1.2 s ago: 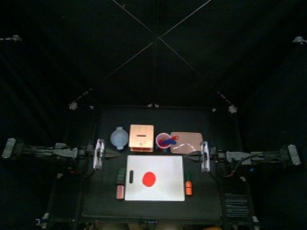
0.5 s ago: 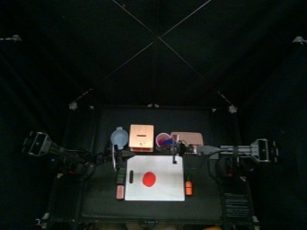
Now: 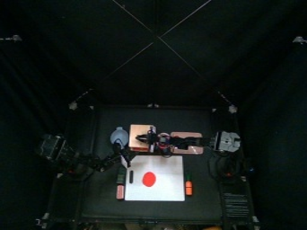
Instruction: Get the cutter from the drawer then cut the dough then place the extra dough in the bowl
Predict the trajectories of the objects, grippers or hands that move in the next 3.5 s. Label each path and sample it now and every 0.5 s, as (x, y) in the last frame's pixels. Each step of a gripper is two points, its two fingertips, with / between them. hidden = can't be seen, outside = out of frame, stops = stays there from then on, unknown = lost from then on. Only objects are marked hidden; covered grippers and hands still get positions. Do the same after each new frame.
wooden drawer with red front: (141, 143) (141, 143) (141, 143) (141, 143) (141, 143) (141, 144) (141, 148) (141, 151)
left gripper: (138, 153)/(137, 151) (140, 153)/(138, 151) (142, 153)/(140, 151) (143, 153)/(141, 151) (143, 153)/(141, 152) (143, 155)/(142, 154) (144, 160)/(142, 159) (144, 162)/(142, 161)

